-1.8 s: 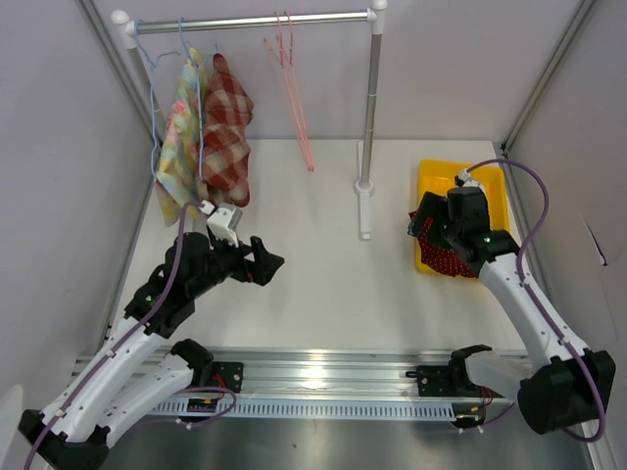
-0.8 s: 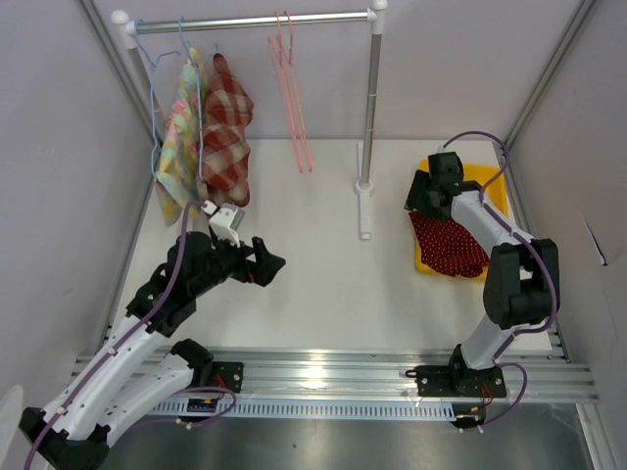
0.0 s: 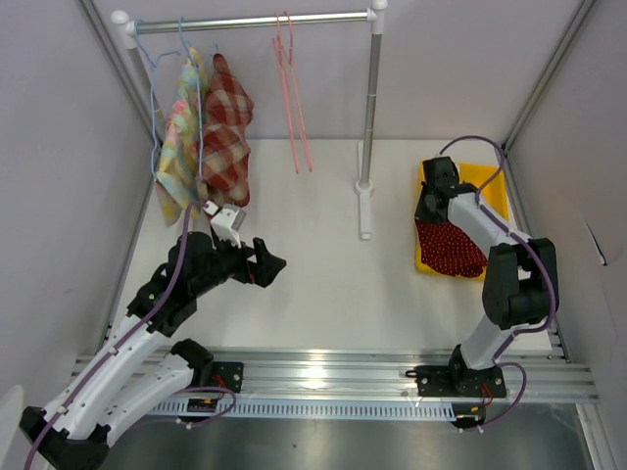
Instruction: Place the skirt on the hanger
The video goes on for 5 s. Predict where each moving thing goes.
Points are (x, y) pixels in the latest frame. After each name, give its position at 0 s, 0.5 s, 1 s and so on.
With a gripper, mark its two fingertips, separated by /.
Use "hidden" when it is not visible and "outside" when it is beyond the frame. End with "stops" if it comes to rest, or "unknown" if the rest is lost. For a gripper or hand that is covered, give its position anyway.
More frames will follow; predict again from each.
red polka-dot skirt: (448, 246) (419, 197) (384, 214) (346, 259) (335, 267) (350, 269) (350, 269) (348, 267) (346, 265) (362, 264) (369, 263)
robot's left gripper: (256, 251)/(285, 261) (256, 251)/(285, 261) (256, 251)/(284, 261) (263, 255)/(289, 263) (266, 258)/(291, 262) (266, 272)/(286, 270) (258, 274)/(279, 271) (256, 274)/(277, 270) (272, 279)/(293, 276) (291, 278)/(314, 275) (316, 266)/(316, 266)
robot's right gripper: (425, 219)/(425, 219) (443, 167)/(443, 167) (393, 156)/(393, 156) (322, 217)/(322, 217) (357, 232)/(380, 237) (321, 273)/(345, 267) (310, 307)/(329, 298) (324, 296)/(324, 296) (346, 258)/(346, 258) (409, 260)/(409, 260) (425, 265)/(425, 265)

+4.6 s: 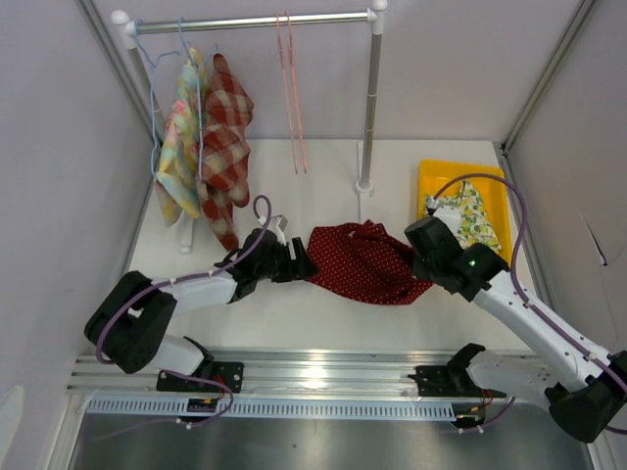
red polka-dot skirt: (367, 263) (369, 263) (355, 263) (333, 266) (320, 262) (320, 261) (320, 261) (320, 261) (322, 261) (326, 265) (325, 272)
robot's left gripper: (298, 272)/(318, 269) (314, 267)/(314, 267) (284, 273)/(284, 273) (248, 289)/(248, 289) (228, 271)/(228, 271) (239, 280)/(239, 280) (239, 284)/(239, 284) (240, 284)/(240, 284) (242, 284)/(242, 284) (244, 287)/(246, 285) (236, 299)/(236, 299)
robot's right gripper: (421, 265)/(421, 265) (426, 263)/(426, 263) (390, 182)/(390, 182) (302, 199)/(318, 197) (329, 260)/(354, 257) (314, 339)/(341, 333) (304, 337)/(331, 333) (300, 335)/(328, 331) (317, 328)/(317, 328) (358, 339)/(358, 339) (364, 343)/(364, 343)

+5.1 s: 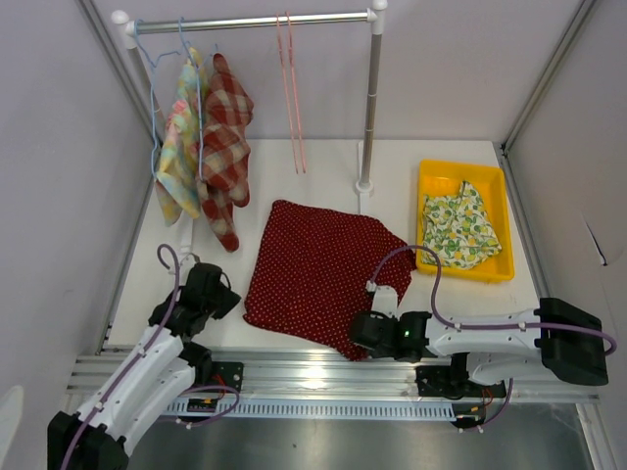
pink wire hanger: (295, 94) (295, 94) (295, 94) (295, 94) (295, 94) (285, 94) (288, 92) (282, 94) (286, 94) (286, 94) (291, 94)
robot's left gripper: (236, 299)/(237, 297) (242, 282)/(261, 274) (242, 167)/(269, 165) (253, 99)/(285, 94) (262, 77)/(292, 72) (263, 86)/(282, 83) (269, 90)/(283, 88) (258, 84)/(276, 82) (257, 83)/(276, 81) (262, 84)/(280, 82) (269, 89)/(286, 88)
robot's right gripper: (370, 345)/(370, 345) (378, 342)/(381, 342) (352, 326)/(380, 323) (348, 311)/(375, 307) (351, 306)/(378, 303) (356, 310)/(383, 307) stops

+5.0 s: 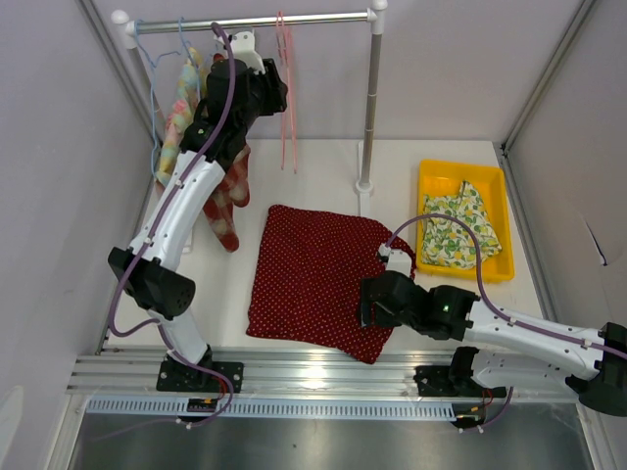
red polka-dot skirt: (326, 279) (326, 279) (326, 279) (326, 281) (326, 284) (326, 294) stops
pink wire hanger: (283, 95) (278, 95) (265, 80) (250, 91) (235, 124) (240, 127) (233, 109) (238, 106) (229, 115) (232, 167) (265, 235)
pink wire hanger: (291, 94) (294, 94) (287, 95) (288, 103) (293, 121) (296, 125) (302, 118) (304, 120) (320, 103) (311, 110) (324, 97)
metal clothes rack: (260, 106) (260, 106) (260, 106) (264, 113) (273, 128) (280, 136) (282, 134) (280, 120) stops
robot's left gripper: (269, 89)/(286, 88) (273, 89)/(285, 87) (268, 78)/(268, 78) (256, 91)/(256, 91) (235, 113)/(235, 113) (245, 122)/(245, 122) (236, 92)/(236, 92) (241, 98)/(241, 98) (229, 99)/(229, 99) (222, 168)/(222, 168) (261, 240)/(261, 240)
robot's right gripper: (357, 313)/(383, 311) (358, 315)/(383, 313) (359, 316)/(383, 313) (358, 315)/(383, 313) (358, 316)/(382, 313) (364, 308)/(388, 306) (369, 280)/(391, 281) (363, 237)/(383, 241) (365, 231)/(385, 233) (371, 217)/(394, 220) (393, 258)/(412, 262)

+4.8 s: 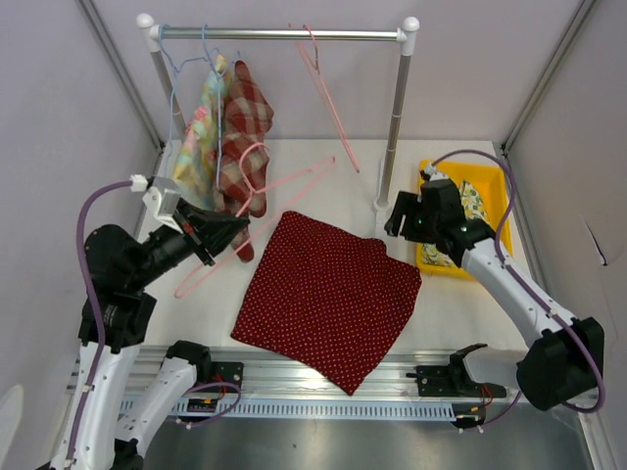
red polka-dot skirt: (325, 298) (325, 298) (327, 298) (328, 298) (328, 298) (328, 296) (336, 284) stops
pink wire hanger: (255, 217) (288, 273) (310, 298) (324, 295) (331, 285) (327, 285) (329, 286) (340, 305) (340, 318) (341, 326) (342, 329)
pink wire hanger: (324, 95) (323, 102) (307, 108) (312, 107) (308, 107) (308, 98) (313, 103) (307, 101) (310, 105) (313, 106) (316, 108)
yellow plastic bin: (463, 220) (463, 220) (463, 217) (465, 208) stops
robot's left gripper: (249, 216)/(249, 216) (277, 270)/(277, 270) (307, 297)/(307, 297) (317, 292)/(317, 292) (327, 275)/(327, 275) (322, 276)/(322, 276) (321, 279)/(321, 279) (333, 291)/(333, 291) (328, 316)/(328, 316) (332, 322)/(332, 322) (333, 324)/(333, 324)
robot's right gripper: (386, 226)/(409, 230) (404, 279)/(421, 284) (433, 273)/(450, 284) (447, 263)/(464, 279) (421, 254)/(441, 267) (412, 278)/(414, 279) (408, 223)/(409, 223) (407, 218)/(431, 225) (394, 275)/(418, 280) (380, 328)/(404, 330) (386, 342)/(406, 344)

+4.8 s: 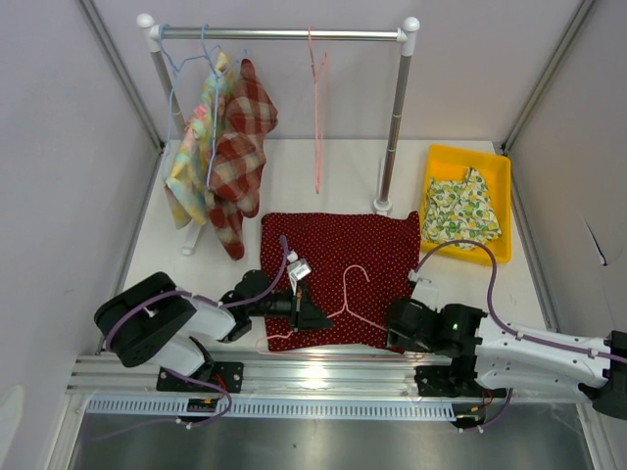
red polka-dot skirt: (340, 281) (340, 281) (337, 279) (336, 277) (335, 275) (335, 272) (341, 273) (344, 274) (347, 269) (350, 265) (350, 264)
pink wire hanger: (342, 328) (342, 331) (346, 323) (347, 316) (346, 310) (343, 306) (345, 307) (346, 308) (333, 298) (320, 287) (320, 286)
pink wire hanger: (318, 110) (310, 104) (311, 105) (312, 106) (312, 106) (313, 107) (314, 107) (314, 107) (309, 106) stops
robot's left gripper: (333, 323)/(333, 323) (333, 325)/(333, 325) (334, 322)/(334, 322) (335, 314)/(335, 314) (332, 306)/(332, 306) (327, 300)/(327, 300) (330, 306)/(330, 306) (328, 304)/(328, 304) (311, 289)/(311, 289) (305, 288)/(305, 288) (306, 288)/(306, 288)
robot's right gripper: (387, 338)/(408, 341) (384, 346)/(403, 349) (391, 333)/(394, 334) (390, 308)/(393, 309) (389, 304)/(391, 305) (397, 282)/(399, 283) (407, 272)/(408, 273) (407, 266)/(409, 267) (426, 275)/(428, 276) (421, 275)/(438, 286) (347, 317)/(375, 315)

